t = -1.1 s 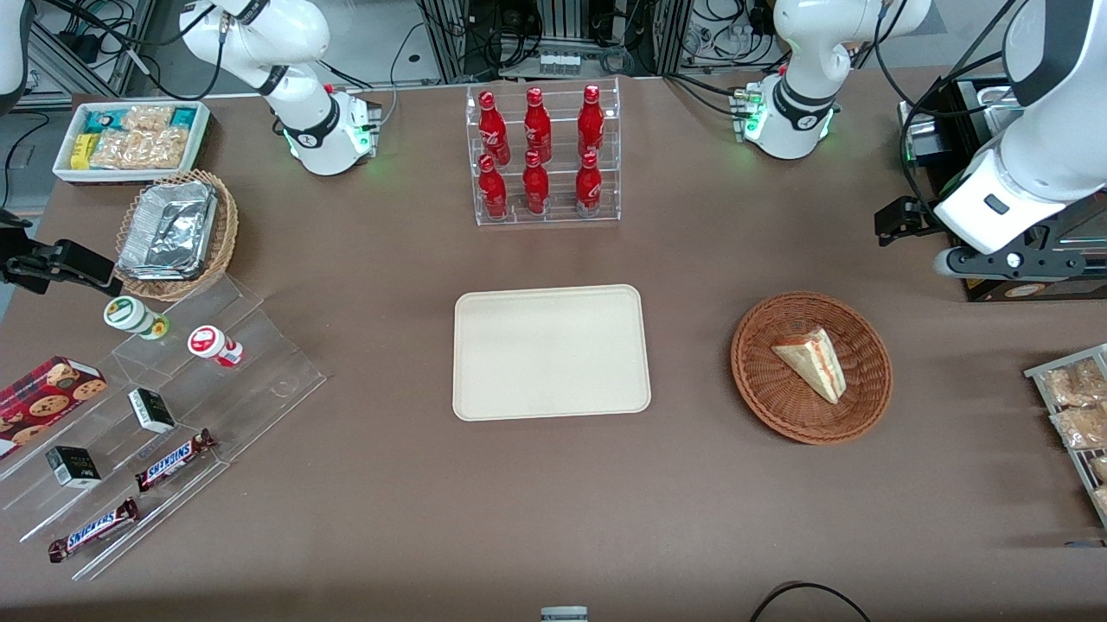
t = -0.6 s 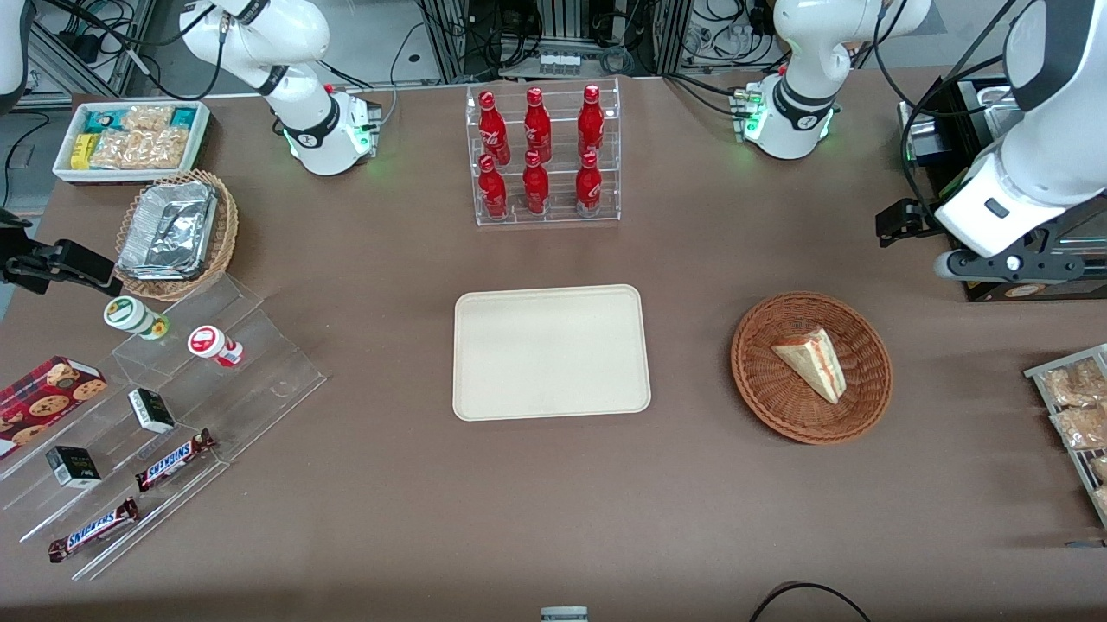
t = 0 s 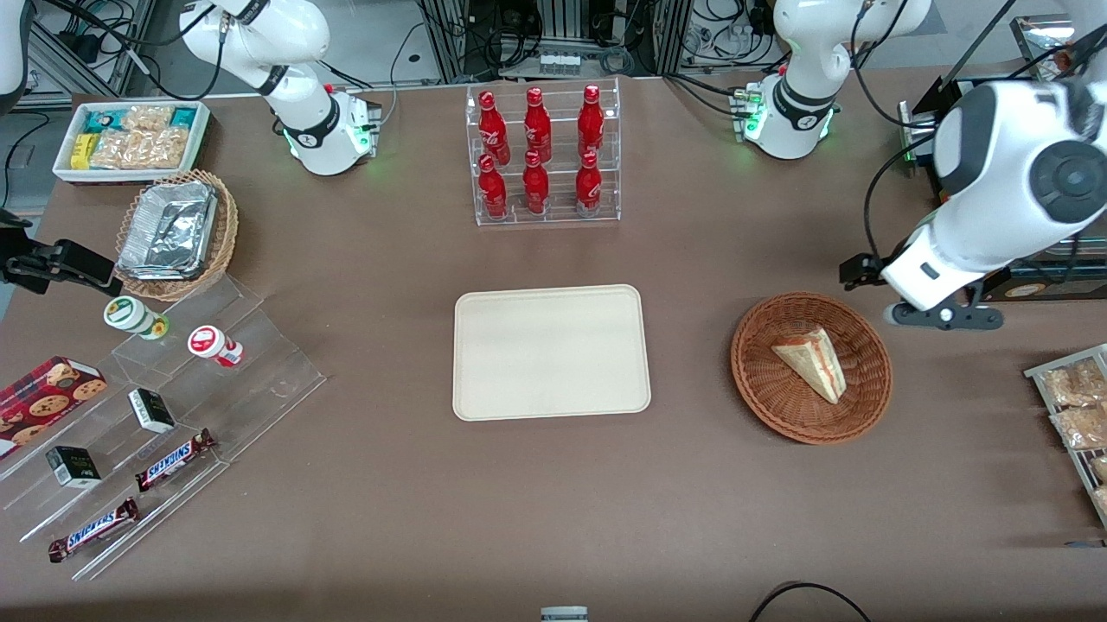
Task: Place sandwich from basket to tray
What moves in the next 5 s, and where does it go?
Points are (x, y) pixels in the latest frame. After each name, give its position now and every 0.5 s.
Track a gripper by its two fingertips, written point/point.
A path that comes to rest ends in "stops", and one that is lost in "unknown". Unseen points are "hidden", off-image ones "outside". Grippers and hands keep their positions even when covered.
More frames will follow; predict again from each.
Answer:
triangular sandwich: (813, 363) (813, 363) (813, 363) (813, 363) (813, 363) (813, 363) (814, 364) (810, 368) (766, 367) (684, 366) (602, 365)
gripper: (849, 285)/(909, 288) (840, 310)/(895, 311) (833, 340)/(880, 325) (821, 360)/(854, 329) (812, 362)/(842, 329) (804, 364)/(832, 331) (807, 359)/(822, 341) (814, 357)/(820, 350) (777, 351)/(784, 347) (684, 349)/(692, 347) (599, 343)/(607, 342)

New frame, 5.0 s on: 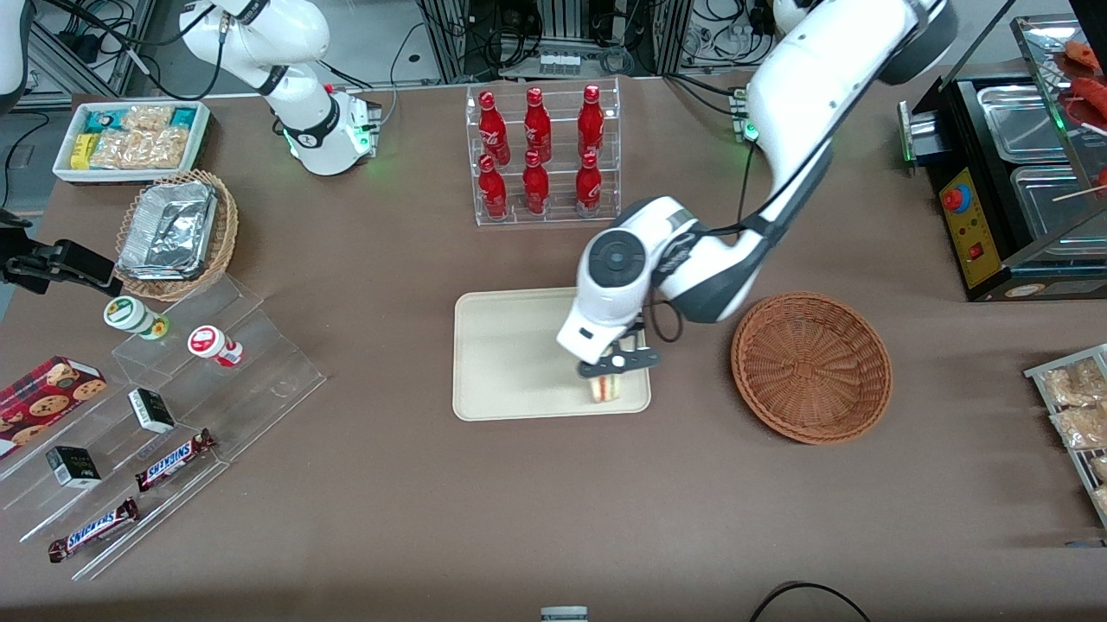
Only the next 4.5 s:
triangular sandwich: (602, 365) (567, 356) (555, 354) stops
gripper: (599, 343)/(607, 342) (559, 332)/(567, 331) (550, 335)/(557, 334) (542, 338)/(560, 333) (527, 346)/(572, 335) (539, 360)/(588, 347) (609, 373)/(661, 360) (701, 362)/(757, 356) (776, 333)/(837, 334) (858, 282)/(924, 288)

